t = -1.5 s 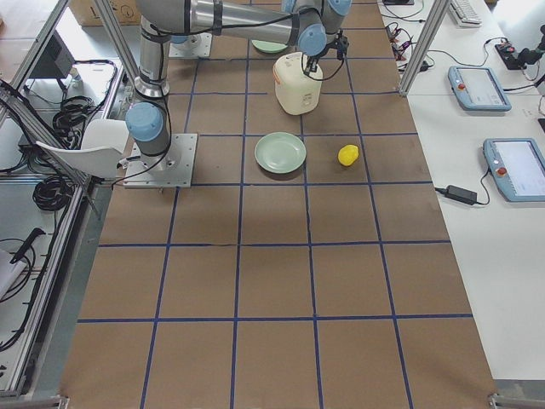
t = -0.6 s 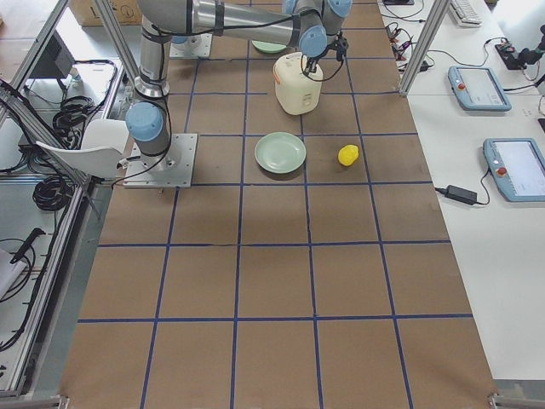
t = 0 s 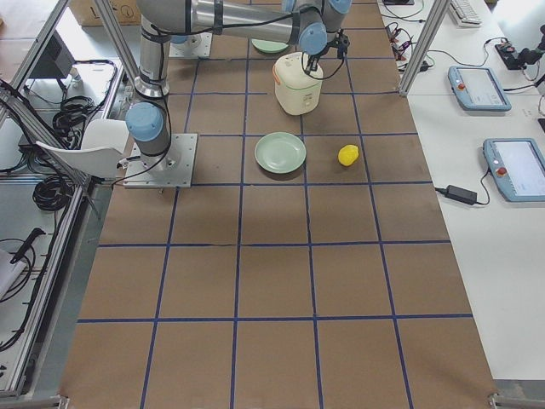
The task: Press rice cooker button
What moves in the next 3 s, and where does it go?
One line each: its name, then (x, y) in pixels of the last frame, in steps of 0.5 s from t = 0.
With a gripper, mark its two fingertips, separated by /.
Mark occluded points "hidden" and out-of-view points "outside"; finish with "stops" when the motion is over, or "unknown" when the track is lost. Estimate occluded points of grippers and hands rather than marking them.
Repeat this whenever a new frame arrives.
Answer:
cream rice cooker lid: (298, 66) (297, 53) (295, 46) (292, 42) stops
robot gripper: (307, 73)/(307, 72) (306, 57)/(306, 56) (307, 55)/(307, 53) (310, 61)/(310, 59) (312, 66)/(312, 64) stops

